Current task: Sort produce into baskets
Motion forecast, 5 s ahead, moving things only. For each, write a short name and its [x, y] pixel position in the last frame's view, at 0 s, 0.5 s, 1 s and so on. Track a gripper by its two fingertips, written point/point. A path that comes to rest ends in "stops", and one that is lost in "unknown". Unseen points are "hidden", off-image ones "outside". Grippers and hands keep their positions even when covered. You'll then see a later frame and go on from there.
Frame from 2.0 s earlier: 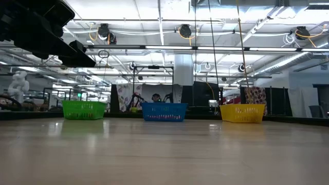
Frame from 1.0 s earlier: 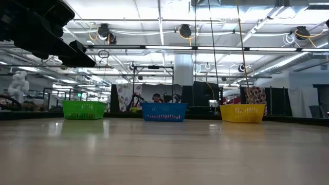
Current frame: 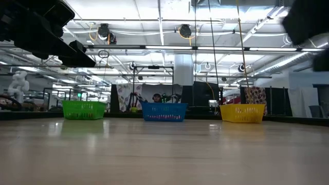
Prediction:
small white garlic bulb: hidden [238, 52] [251, 77] [252, 85] [247, 86] hidden hidden hidden hidden hidden hidden
robot's left gripper: [95, 65]/[76, 55] [95, 65]/[76, 55] [95, 64]/[76, 56] [95, 64]/[76, 56] [95, 64]/[76, 56] [95, 64]/[76, 56] [96, 62]/[77, 54] [103, 56]/[89, 48] [98, 37]/[85, 25] [94, 27]/[81, 13] [89, 28]/[76, 14]
robot's right gripper: outside [243, 60]/[244, 59] [248, 78]/[252, 78] [250, 87]/[255, 87] [241, 90]/[247, 90] [238, 99]/[250, 99] [225, 86]/[237, 89] [195, 52]/[204, 61] [191, 21]/[198, 34] [167, 14]/[173, 26] [157, 28]/[157, 28]

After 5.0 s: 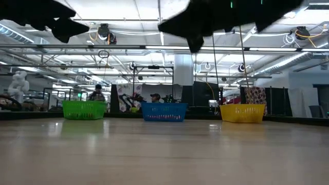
robot's left gripper: [89, 28]/[76, 14] [78, 26]/[64, 9] [76, 31]/[63, 14] [78, 35]/[70, 23] [82, 34]/[71, 19] [80, 43]/[64, 27] [82, 45]/[69, 31] stops
robot's right gripper: [157, 28]/[157, 28] [198, 45]/[198, 45] [233, 43]/[233, 43] [246, 51]/[246, 51] [246, 53]/[246, 53] [246, 51]/[246, 51] [247, 61]/[247, 61] [247, 54]/[247, 54] stops

